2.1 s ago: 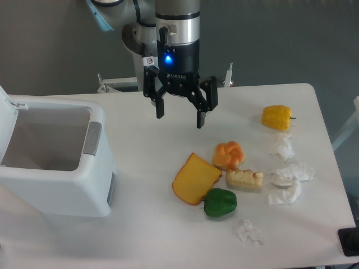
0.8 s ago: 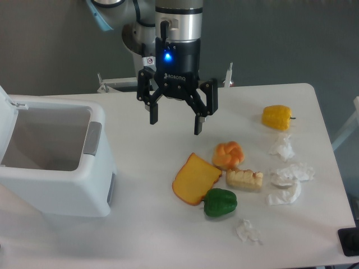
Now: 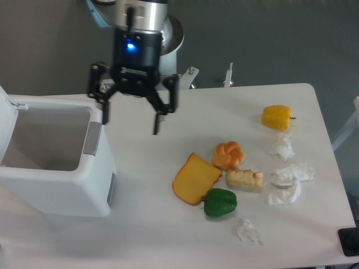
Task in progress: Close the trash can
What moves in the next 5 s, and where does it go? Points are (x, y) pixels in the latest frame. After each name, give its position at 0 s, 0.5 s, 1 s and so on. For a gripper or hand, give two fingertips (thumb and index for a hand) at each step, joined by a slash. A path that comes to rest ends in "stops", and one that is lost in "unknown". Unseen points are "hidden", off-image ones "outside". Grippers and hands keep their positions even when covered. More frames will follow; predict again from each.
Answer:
gripper: (154, 132)/(107, 122) (108, 126)/(58, 114) (85, 122)/(33, 109) (66, 113)/(11, 95) (10, 89)/outside outside outside outside outside outside outside

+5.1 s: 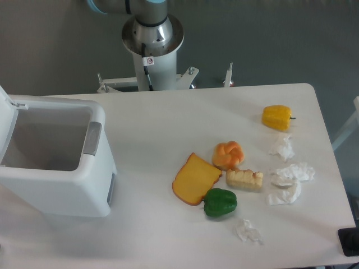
white trash can lid: (4, 122) (4, 122) (4, 119) (4, 115) (5, 107) (9, 111) (17, 121) (23, 125) (30, 129) (34, 132) (37, 133)
gripper: outside outside outside outside outside outside (13, 116)/outside (28, 122)/outside (48, 130)/(6, 110) (56, 137)/(14, 118) (65, 139)/(23, 121)

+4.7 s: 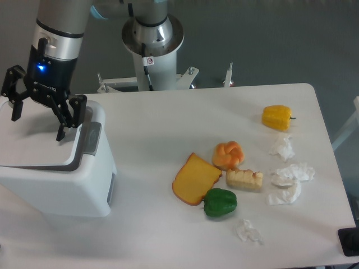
gripper: (59, 138)/(17, 119) (69, 139)/(27, 122) (71, 140)/(29, 123) (71, 140)/(29, 123) (71, 141)/(29, 124) (72, 141)/(31, 125) (72, 141)/(31, 125) (71, 141)/(30, 125) (68, 139)/(27, 122) (83, 138)/(39, 122) (138, 128)/(92, 118)

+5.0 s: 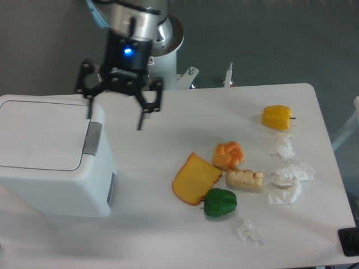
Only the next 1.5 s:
human hand: outside outside (36, 197)/(53, 165) (41, 160)/(62, 122)
gripper: (138, 128)/(92, 118) (205, 114)/(160, 107) (259, 74)/(221, 68) (302, 49)/(267, 42)

